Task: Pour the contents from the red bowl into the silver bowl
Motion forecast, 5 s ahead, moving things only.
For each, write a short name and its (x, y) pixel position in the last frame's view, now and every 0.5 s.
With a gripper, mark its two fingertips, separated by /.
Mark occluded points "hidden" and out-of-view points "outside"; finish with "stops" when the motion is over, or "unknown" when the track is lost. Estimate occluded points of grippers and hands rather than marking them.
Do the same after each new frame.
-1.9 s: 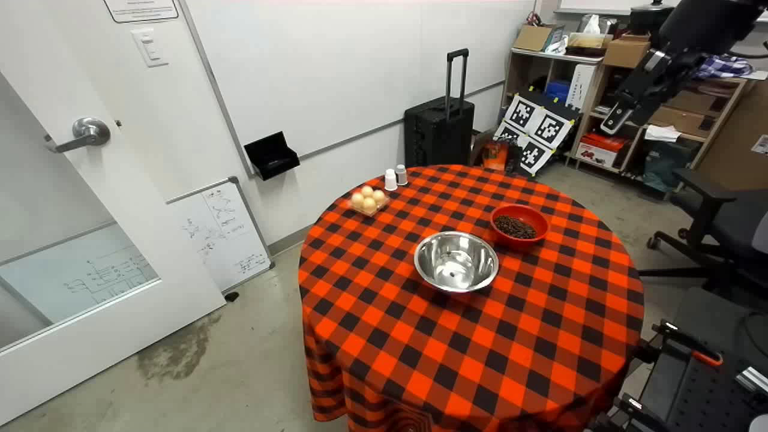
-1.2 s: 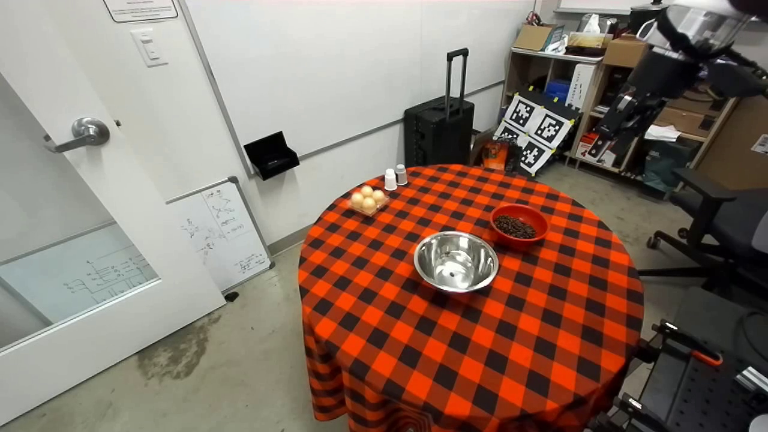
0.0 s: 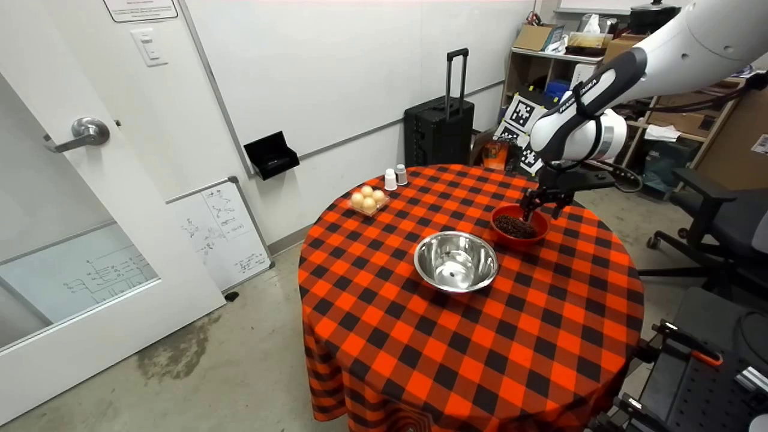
red bowl: (520, 227) (519, 227) (511, 227) (506, 225) (497, 208) (497, 191) (480, 204) (472, 219) (467, 221) (464, 215) (463, 210)
dark coffee beans: (515, 228) (514, 228) (508, 228) (503, 225) (494, 211) (493, 194) (476, 210) (471, 226) (466, 230) (462, 227) (457, 237)
gripper: (555, 219)/(529, 223) (558, 218)/(535, 220) (539, 230)/(532, 230) (531, 224)/(529, 224) (521, 210)/(520, 210) (521, 188)/(519, 188) (501, 194)/(500, 195) (492, 205)/(490, 206) (483, 201)/(482, 203) (476, 185)/(475, 187) (475, 178)/(475, 180)

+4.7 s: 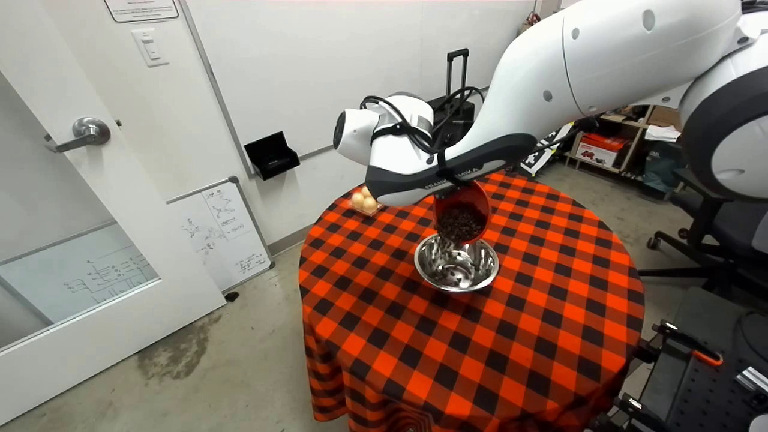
red bowl: (462, 212) (464, 207) (467, 202) (466, 196) (467, 193) (473, 195) (480, 197) (499, 184) (504, 202) (501, 206) (519, 220)
dark coffee beans: (460, 226) (455, 248) (451, 270) stops
gripper: (474, 179)/(473, 182) (476, 174)/(475, 177) (471, 162)/(471, 165) (471, 151)/(471, 154) (471, 153)/(471, 156) (482, 156)/(481, 159) (495, 167)/(494, 170) (520, 166)/(519, 168) (530, 195)/(529, 196) (524, 209)/(522, 209) (547, 215)/(545, 215)

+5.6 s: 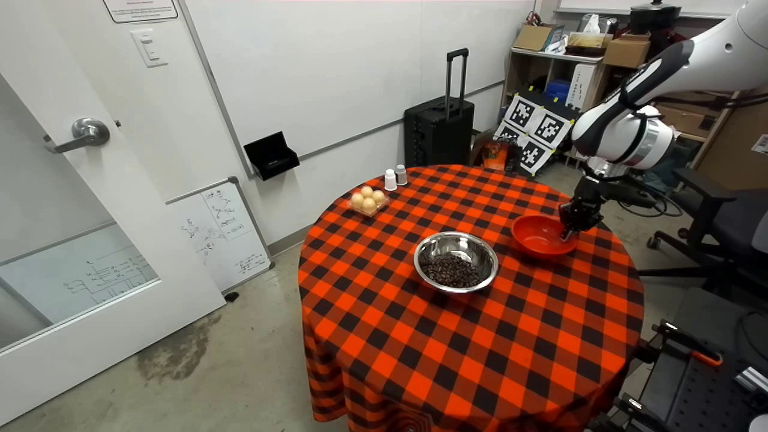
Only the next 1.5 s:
gripper: (568, 241)/(566, 241) (585, 246)/(568, 243) (611, 217)/(585, 213) (592, 162)/(567, 166)

